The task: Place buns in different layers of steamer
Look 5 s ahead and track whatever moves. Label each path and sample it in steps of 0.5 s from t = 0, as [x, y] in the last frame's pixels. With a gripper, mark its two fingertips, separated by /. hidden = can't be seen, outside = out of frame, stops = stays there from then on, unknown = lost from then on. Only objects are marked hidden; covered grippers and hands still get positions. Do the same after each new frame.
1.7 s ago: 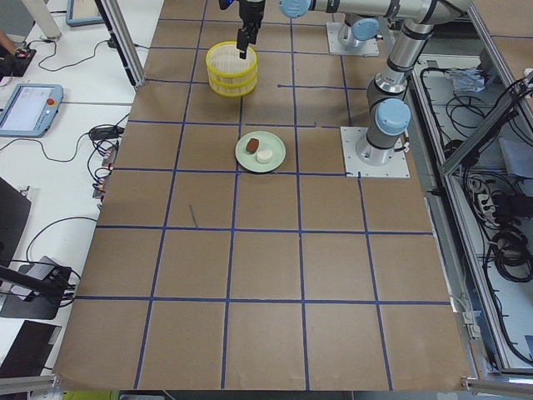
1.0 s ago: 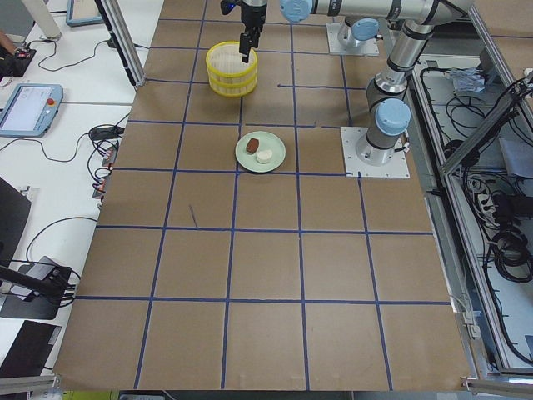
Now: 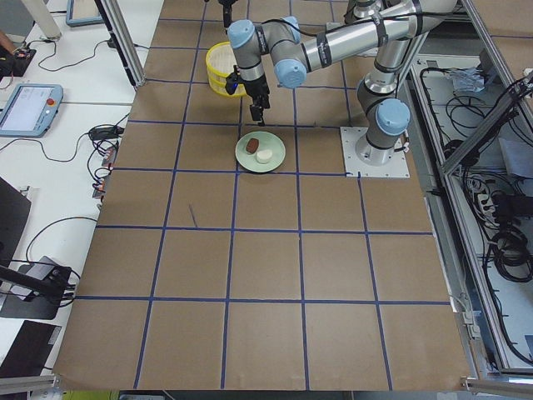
white bun: [264, 156] [264, 156] [264, 156] [257, 152] [250, 148] [243, 130] [236, 92] [228, 68] hidden hidden hidden
yellow steamer layer: [232, 62] [231, 62] [231, 62] [236, 39] [241, 17] [244, 4] hidden hidden [245, 8] [238, 15] [233, 25]
right gripper: [261, 126]/[259, 118] [261, 142]/[259, 134] [260, 157]/[259, 150] [256, 155]/[255, 147] [252, 152]/[251, 144] [247, 134]/[246, 126] [239, 96]/[239, 89] [232, 71]/[232, 64] [228, 76]/[229, 69] [227, 94]/[228, 86] [229, 112]/[230, 104]
left gripper: [227, 29]/[227, 23] [230, 38]/[230, 32] [232, 47]/[232, 42] outside outside outside outside outside outside outside [233, 8]/[233, 5]

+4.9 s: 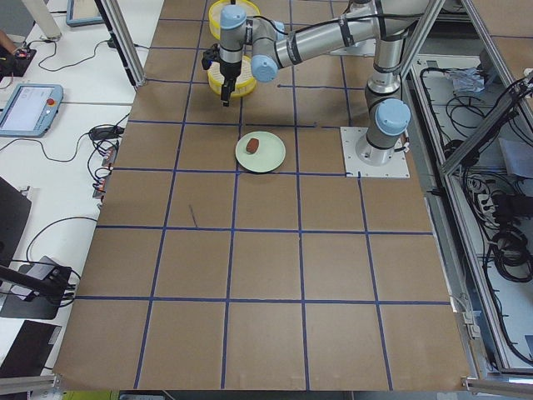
brown bun: [252, 146] [252, 146] [252, 146] [251, 146] [249, 138] [243, 111] [239, 88] [235, 67] [233, 55] [232, 51] [232, 47]
yellow steamer layer: [234, 20] [231, 37] [229, 54] [229, 60] stops
right gripper: [226, 106]/[227, 97] [236, 127]/[238, 119] [246, 149]/[249, 140] [250, 153]/[251, 145] [249, 144]/[249, 136] [243, 117]/[244, 109] [239, 95]/[240, 87] [236, 73]/[237, 65] [233, 62]/[235, 54] [232, 59]/[234, 51] [233, 58]/[235, 49]
left gripper: [233, 3]/[233, 0] [232, 20]/[232, 16] [230, 38]/[230, 33] [230, 44]/[230, 39] [231, 46]/[231, 41] [231, 46]/[231, 40] outside outside outside outside outside

